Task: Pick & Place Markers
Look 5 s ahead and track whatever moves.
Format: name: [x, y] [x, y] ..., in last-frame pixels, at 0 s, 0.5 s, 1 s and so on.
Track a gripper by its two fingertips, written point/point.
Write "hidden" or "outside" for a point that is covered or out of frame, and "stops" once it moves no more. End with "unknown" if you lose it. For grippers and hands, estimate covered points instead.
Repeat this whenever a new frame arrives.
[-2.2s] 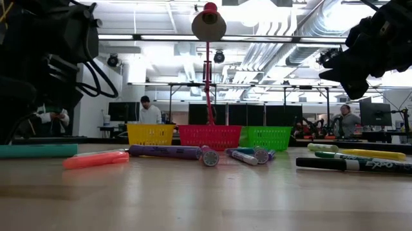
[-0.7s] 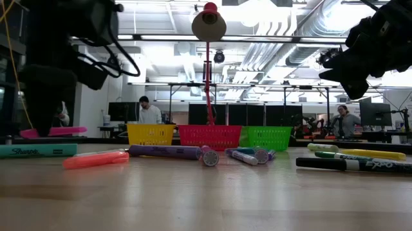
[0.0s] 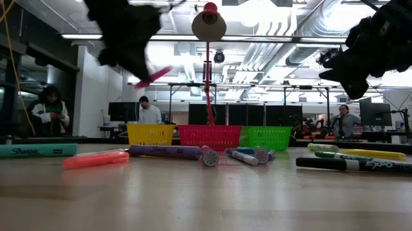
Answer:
pink highlighter: [153, 78] [195, 40] [222, 13] [223, 15] [223, 15] [222, 15] [222, 15] [222, 15] [222, 15] [221, 16] [225, 26]
robot's left gripper: [152, 82]/[154, 80] [209, 32]/[211, 29] [222, 25]/[224, 22] [223, 25]/[225, 22] [223, 25]/[225, 22] [223, 24]/[225, 21] [224, 23]/[225, 20] [224, 23]/[225, 20] [224, 24]/[225, 20] [222, 26]/[227, 16] [199, 29]/[209, 14]
robot's right gripper: [324, 67]/[321, 76] [316, 57]/[314, 66] [309, 31]/[305, 40] [272, 16]/[268, 25] outside/[229, 4] [225, 1]/[222, 11] outside/[222, 8] [218, 4]/[216, 11] [215, 2]/[215, 4] [215, 1]/[214, 4] [216, 16]/[216, 19]

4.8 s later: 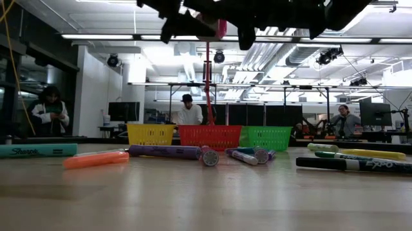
pink highlighter: [221, 18] [229, 39] [244, 70] [256, 95] [263, 110] [265, 122] [267, 131] [267, 143] stops
robot's left gripper: [215, 31]/[224, 15] [167, 33]/[177, 21] [134, 38]/[143, 30] [122, 57]/[131, 47] [125, 63]/[132, 51] stops
robot's right gripper: [215, 6]/[214, 9] [221, 27]/[220, 30] [231, 61]/[232, 62] [250, 90]/[251, 92] [253, 112]/[255, 113] [258, 121]/[260, 123] [260, 123]/[263, 125] [256, 120]/[259, 122] [264, 108]/[267, 110] [313, 107]/[315, 109] [351, 113]/[353, 115]

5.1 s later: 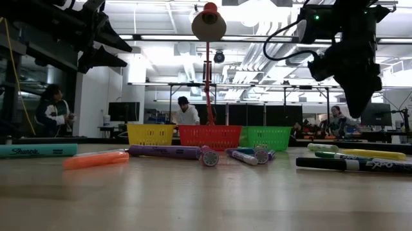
bright yellow highlighter: [373, 154] [373, 154] [373, 154] [373, 154] [370, 151] [346, 132] [294, 92] [272, 99] [264, 114] [264, 120] [268, 123]
robot's right gripper: [354, 117]/[356, 118] [366, 140]/[370, 140] [373, 163]/[375, 162] [374, 165]/[375, 164] [368, 157]/[369, 157] [344, 135]/[345, 136] [282, 87]/[283, 89] [267, 90]/[268, 91] [257, 116]/[258, 118] [259, 120]/[261, 121] [264, 124]/[266, 125]

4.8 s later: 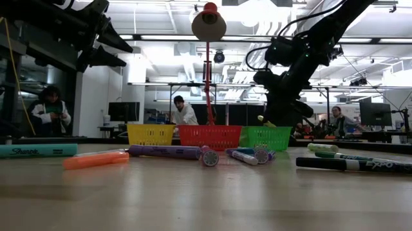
bright yellow highlighter: [267, 123] [268, 124] [267, 125] [266, 136] [265, 143] stops
robot's right gripper: [263, 123]/[265, 124] [266, 125]/[268, 126] [265, 124]/[268, 126] [263, 122]/[268, 126] [269, 108]/[274, 111] [306, 113]/[311, 115] [326, 126]/[334, 128] [314, 128]/[322, 130] [317, 140]/[326, 141] [322, 154]/[332, 154] [334, 160]/[339, 160]

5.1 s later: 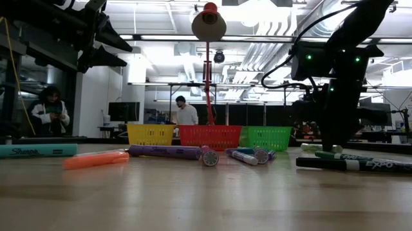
pale yellow marker: [321, 148] [320, 124] [318, 100] [288, 87] [251, 76] [219, 91] [212, 112] [211, 119] [208, 121] [207, 122] [208, 132]
robot's right gripper: [336, 160]/[341, 160] [360, 141]/[366, 141] [332, 104]/[336, 107] [299, 80]/[301, 84] [258, 77]/[260, 79] [230, 95]/[230, 96] [227, 117]/[227, 117] [225, 122]/[224, 122] [220, 124]/[220, 124] [221, 124]/[221, 124] [225, 125]/[225, 125]

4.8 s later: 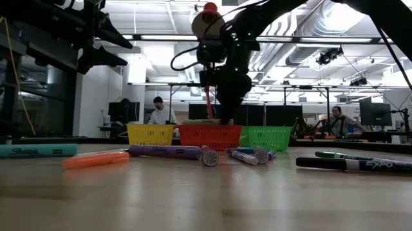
pale yellow marker: [207, 123] [209, 145] stops
robot's left gripper: [128, 63]/[133, 47] [128, 63]/[133, 48] [128, 64]/[133, 48] [128, 63]/[133, 48] [128, 63]/[132, 46] [118, 85]/[124, 70] [85, 94]/[92, 85] [51, 101]/[57, 93] [23, 124]/[21, 122] [26, 142]/[20, 146] [13, 163]/[5, 171]
robot's right gripper: [224, 125]/[223, 125] [224, 129]/[224, 129] [221, 133]/[220, 132] [220, 121]/[219, 122] [226, 71]/[225, 73] [256, 54]/[254, 58] [272, 46]/[271, 52] [271, 36]/[270, 41] [278, 33]/[274, 40] [280, 32]/[276, 39] [282, 34]/[278, 41]

